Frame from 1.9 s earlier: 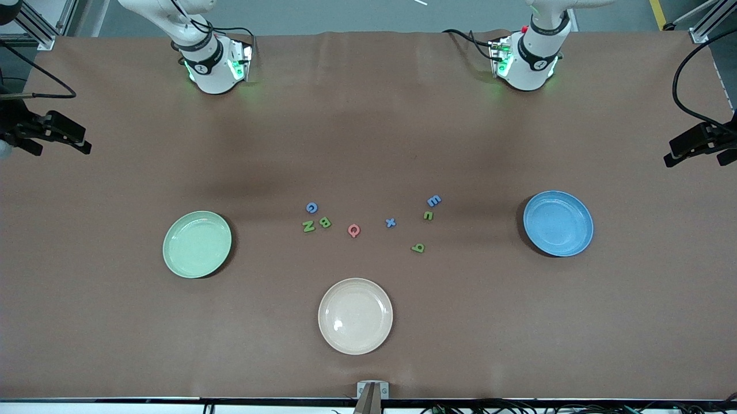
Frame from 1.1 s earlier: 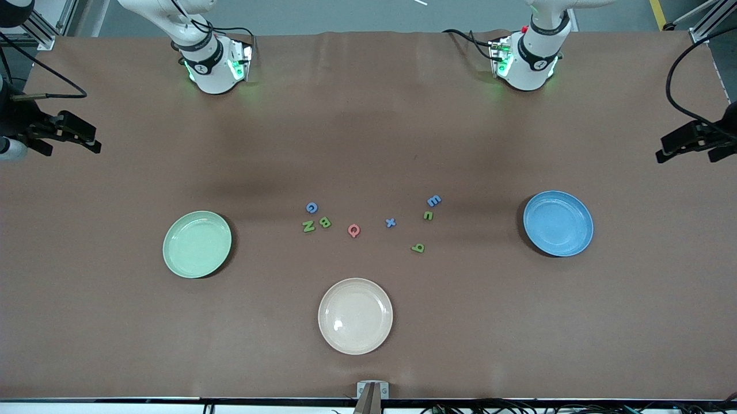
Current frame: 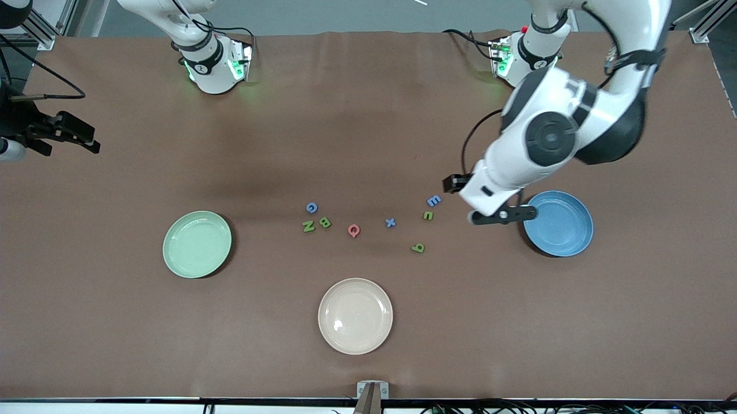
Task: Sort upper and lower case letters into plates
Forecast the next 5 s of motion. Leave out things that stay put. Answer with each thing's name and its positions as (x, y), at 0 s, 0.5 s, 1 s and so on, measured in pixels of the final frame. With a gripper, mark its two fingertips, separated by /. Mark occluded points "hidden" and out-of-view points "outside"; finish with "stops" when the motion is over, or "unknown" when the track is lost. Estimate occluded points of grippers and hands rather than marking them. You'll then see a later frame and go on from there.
robot's left gripper: (451, 190)/(488, 186) (399, 201)/(433, 198) (385, 207)/(417, 206) (380, 213)/(410, 213) (380, 218)/(408, 218) (380, 217)/(402, 217) (382, 218)/(401, 219) (385, 221)/(397, 221) (385, 223)/(394, 223) (410, 223)/(420, 222) (492, 212)/(503, 212)
robot's right gripper: (54, 153)/(98, 150) (53, 152)/(97, 150) (53, 151)/(97, 149) (77, 183)/(117, 182) (120, 211)/(154, 220) (212, 229)/(236, 252) (269, 228)/(284, 255) (294, 222)/(305, 249) (297, 223)/(307, 248) (305, 218)/(315, 241) (307, 220)/(314, 239)

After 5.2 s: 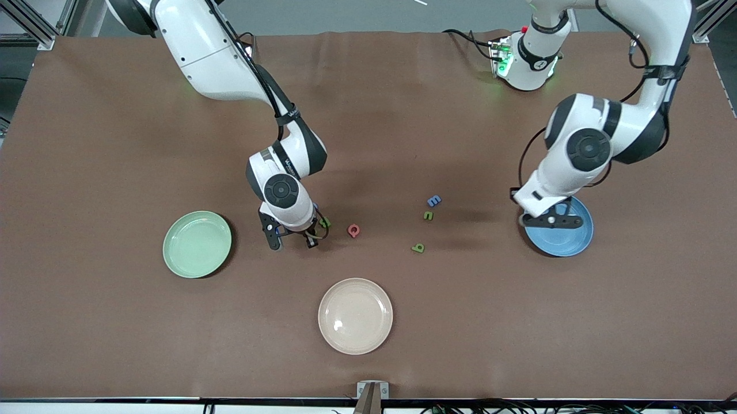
robot's left gripper: (521, 205)/(531, 206) (545, 199)/(554, 200) (548, 208)/(557, 209) (546, 209)/(554, 211) (541, 210)/(567, 214) (505, 203)/(538, 205) (442, 192)/(471, 186) (418, 198)/(443, 186) (421, 205)/(445, 191) stops
robot's right gripper: (308, 224)/(313, 238) (301, 228)/(305, 238) (255, 233)/(260, 242) (207, 221)/(214, 229) (199, 224)/(206, 231) (202, 224)/(209, 230) (200, 223)/(212, 233) (206, 219)/(225, 239) (277, 205)/(294, 227) (298, 195)/(316, 215) (302, 194)/(319, 212)

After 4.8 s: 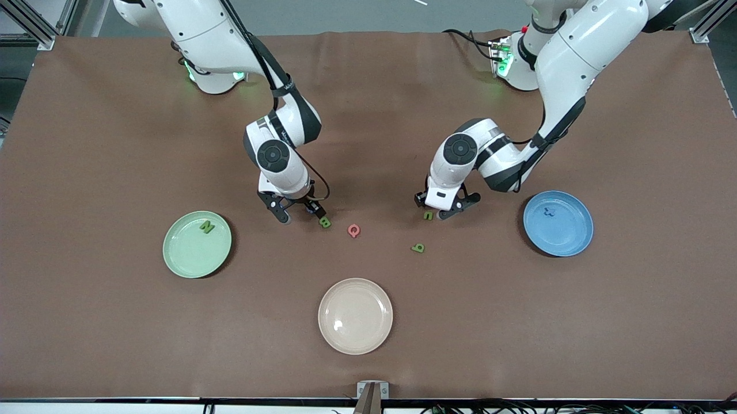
robot's left gripper: (423, 204)/(442, 194) (425, 205)/(440, 197) (429, 206)/(440, 200) (438, 211)/(449, 205) (496, 210)/(509, 207) (558, 206)/(572, 206) (562, 212)/(576, 214) (563, 213)/(577, 215) (559, 214)/(573, 216) (560, 214)/(574, 217) (546, 218)/(577, 224)
robot's right gripper: (302, 193)/(319, 212) (303, 200)/(315, 213) (306, 204)/(313, 212) (263, 223)/(270, 230) (196, 239)/(205, 245) (183, 240)/(192, 245) (187, 239)/(195, 243) (185, 238)/(195, 244) (185, 237)/(208, 251) (252, 221)/(273, 240) (290, 209)/(311, 228)

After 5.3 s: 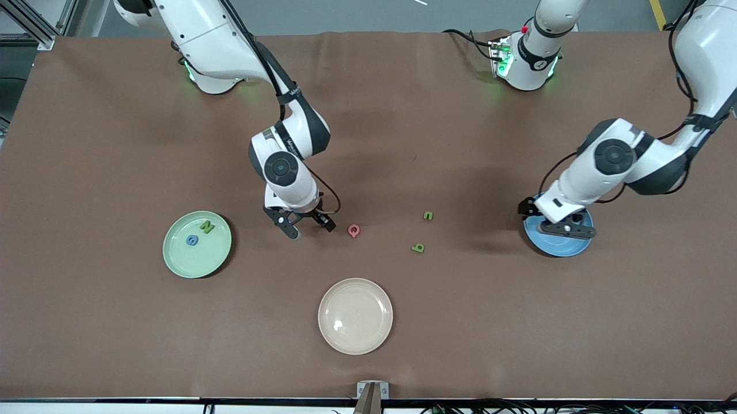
robot's left gripper: (526, 218)/(558, 222) (462, 209)/(493, 213) (429, 207)/(460, 211) (416, 209)/(444, 213) (417, 214)/(437, 217) (420, 217)/(433, 219) (424, 218)/(432, 219) (464, 223)/(473, 223) (535, 220)/(544, 221) (560, 229)/(569, 230) (558, 232)/(567, 233)
robot's right gripper: (308, 206)/(328, 225) (312, 213)/(329, 229) (313, 214)/(328, 229) (317, 215)/(329, 227) (310, 225)/(317, 232) (249, 239)/(257, 246) (203, 244)/(212, 250) (201, 243)/(210, 248) (207, 240)/(216, 245) (210, 238)/(219, 243) (215, 235)/(223, 240)

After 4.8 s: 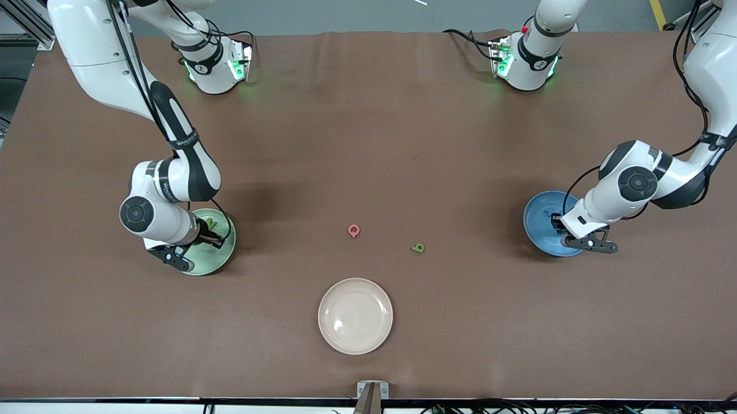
robot's left gripper: (560, 231)/(569, 232) (557, 232)/(566, 233) (557, 232)/(567, 234) (540, 229)/(567, 235) (486, 223)/(519, 229) (426, 218)/(457, 225) (406, 226)/(436, 232) (405, 241)/(433, 246) (406, 245)/(432, 250) (411, 247)/(426, 250) (412, 248)/(423, 251)
robot's right gripper: (212, 236)/(221, 241) (221, 234)/(230, 239) (219, 234)/(228, 239) (210, 233)/(231, 245) (233, 224)/(257, 243) (303, 213)/(323, 235) (323, 219)/(350, 231) (335, 219)/(363, 226) (341, 225)/(365, 231) (348, 229)/(359, 232) (321, 244)/(332, 248)

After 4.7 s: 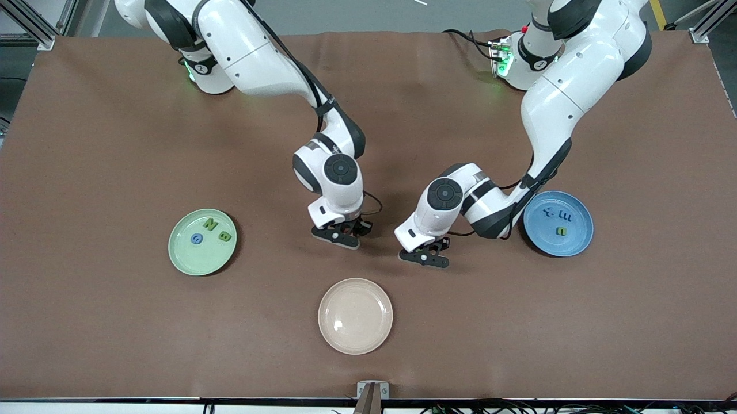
red letter Q: hidden hidden hidden (193, 259) (199, 255) (207, 250) stops
robot's left gripper: (411, 248)/(425, 251) (412, 248)/(423, 251) (421, 252)/(433, 253) (464, 239)/(477, 241) (537, 221)/(549, 225) (545, 223)/(556, 228) (541, 230)/(552, 234) (541, 231)/(556, 237) (543, 232)/(575, 244) (554, 232)/(588, 243) (554, 219)/(587, 231)
robot's right gripper: (344, 232)/(355, 235) (296, 249)/(308, 252) (220, 255)/(233, 256) (186, 256)/(199, 257) (197, 252)/(208, 253) (199, 249)/(211, 250) (200, 248)/(214, 249) (184, 247)/(215, 249) (161, 236)/(195, 237) (125, 219)/(162, 221) (93, 196)/(135, 198)

